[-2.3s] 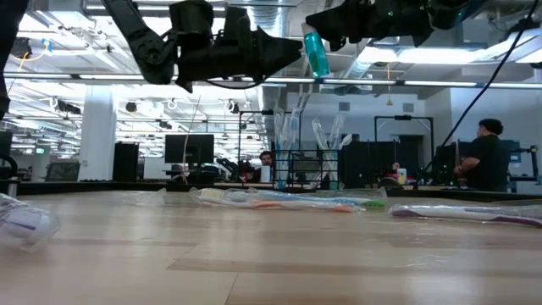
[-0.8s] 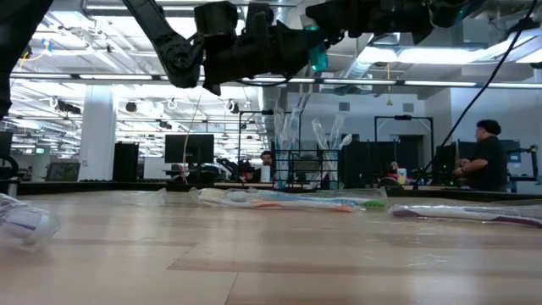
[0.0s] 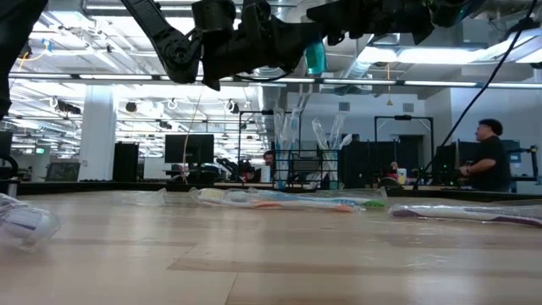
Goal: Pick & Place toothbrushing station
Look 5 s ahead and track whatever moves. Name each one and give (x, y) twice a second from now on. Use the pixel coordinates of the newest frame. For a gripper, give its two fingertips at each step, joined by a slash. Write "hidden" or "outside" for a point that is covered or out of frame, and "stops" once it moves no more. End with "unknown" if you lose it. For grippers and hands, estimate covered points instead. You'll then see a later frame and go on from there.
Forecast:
small blue mouthwash bottle: (314, 47) (311, 57) (304, 75) (303, 90) (302, 113) (301, 123) (300, 129) (299, 135) (298, 142) (297, 149) (296, 153)
robot's left gripper: (325, 30)/(323, 26) (321, 43)/(319, 39) (315, 64)/(314, 60) (310, 79)/(312, 77) (316, 109)/(319, 107) (314, 116)/(317, 113) (314, 119)/(317, 116) (308, 128)/(311, 126) (309, 133)/(312, 131) (308, 138)/(312, 136) (304, 146)/(308, 144)
robot's right gripper: (306, 16)/(303, 19) (306, 24)/(302, 31) (309, 39)/(306, 45) (309, 40)/(306, 46) stops

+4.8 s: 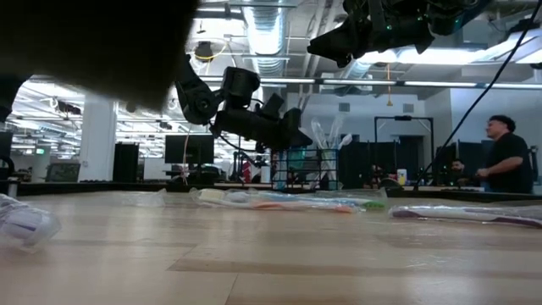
small blue mouthwash bottle: (296, 153) (296, 153) (296, 155) (302, 174) (302, 182) stops
robot's left gripper: (305, 144)/(309, 143) (304, 146)/(308, 144) (305, 145)/(309, 143) (305, 144)/(309, 142) (305, 142)/(310, 141) (309, 133)/(314, 131) (313, 114)/(316, 111) (301, 94)/(303, 90) (292, 65)/(290, 58) (297, 30)/(294, 21) (297, 29)/(294, 19)
robot's right gripper: (310, 43)/(307, 48) (310, 44)/(307, 49) (310, 44)/(307, 49) (310, 44)/(307, 49) (310, 44)/(307, 50) (311, 48)/(308, 54) (318, 57)/(314, 64) (353, 48)/(341, 58) (395, 20)/(377, 37) (503, 21)/(467, 48) outside/(500, 70)

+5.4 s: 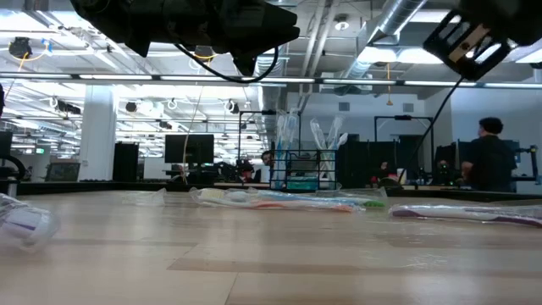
small blue mouthwash bottle: hidden hidden hidden hidden hidden hidden hidden hidden (432, 106) (359, 54) (330, 75)
robot's right gripper: outside outside outside outside outside outside outside outside/(536, 122) (423, 83)/(407, 91) (364, 33)/(359, 40) (331, 64)/(331, 67)

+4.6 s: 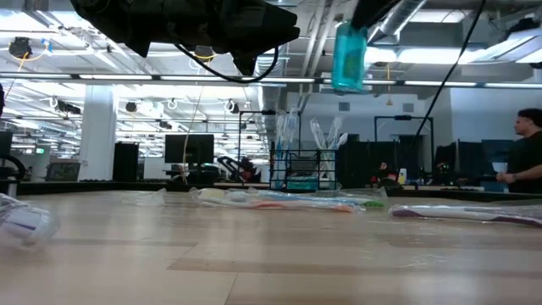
small blue mouthwash bottle: (350, 48) (325, 82) (315, 96) (313, 119) (307, 137) (304, 146) (301, 151) (300, 155) (300, 157) stops
robot's left gripper: (297, 29)/(294, 19) (297, 33)/(295, 23) (298, 37)/(295, 27) (297, 46)/(295, 38) (297, 47)/(295, 39) (296, 52)/(295, 45) stops
robot's right gripper: (356, 33)/(353, 39) (327, 71)/(327, 74) (316, 86)/(317, 89) (313, 112)/(315, 114) (306, 129)/(308, 131) (304, 132)/(305, 133) (301, 141)/(303, 143) (303, 142)/(304, 144) (302, 149)/(303, 151) stops

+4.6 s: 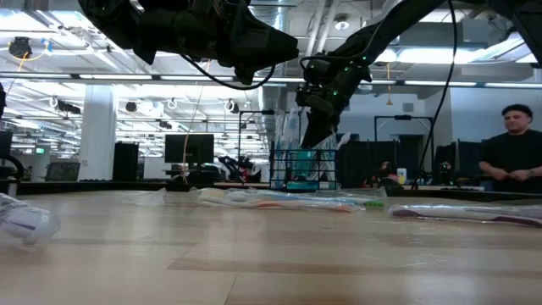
small blue mouthwash bottle: (301, 159) (300, 161) (298, 167) stops
robot's left gripper: (297, 51)/(295, 44) (297, 51)/(295, 44) (297, 52)/(295, 44) (297, 52)/(295, 44) (296, 58)/(294, 51) (295, 62)/(293, 55) (294, 64)/(293, 57) (289, 79)/(288, 73) (280, 104)/(279, 99) stops
robot's right gripper: (302, 148)/(304, 151) (302, 148)/(305, 152) (300, 135)/(304, 141) (307, 132)/(310, 138) (309, 123)/(310, 131) (307, 117)/(309, 124) (310, 94)/(310, 102) (332, 91)/(331, 101) (347, 115)/(345, 123) (363, 172)/(362, 174) (370, 197)/(369, 197)

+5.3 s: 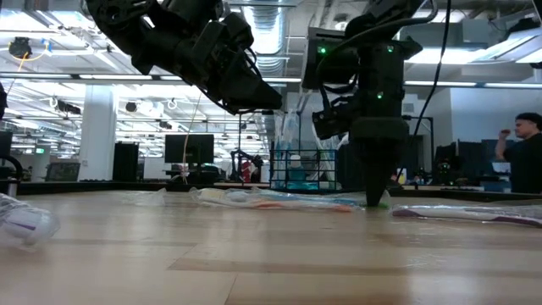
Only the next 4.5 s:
wrapped green toothbrush: (328, 200) (329, 200) (329, 200) (330, 200) (330, 199) (330, 199) (330, 199) (328, 198) (324, 187) (317, 113)
robot's left gripper: (280, 104)/(279, 99) (280, 103)/(279, 98) (280, 103)/(280, 98) (280, 103)/(280, 98) (280, 104)/(280, 99) (280, 104)/(280, 99) (280, 104)/(280, 99) (280, 104)/(280, 99) (279, 97)/(279, 92) (267, 53)/(268, 47)
robot's right gripper: (372, 207)/(372, 206) (371, 209)/(371, 208) (373, 192)/(373, 192) (375, 190)/(374, 190) (366, 178)/(365, 179) (362, 177)/(360, 177) (371, 195)/(369, 194) (374, 206)/(373, 206) (372, 201)/(372, 201) (347, 129)/(347, 129)

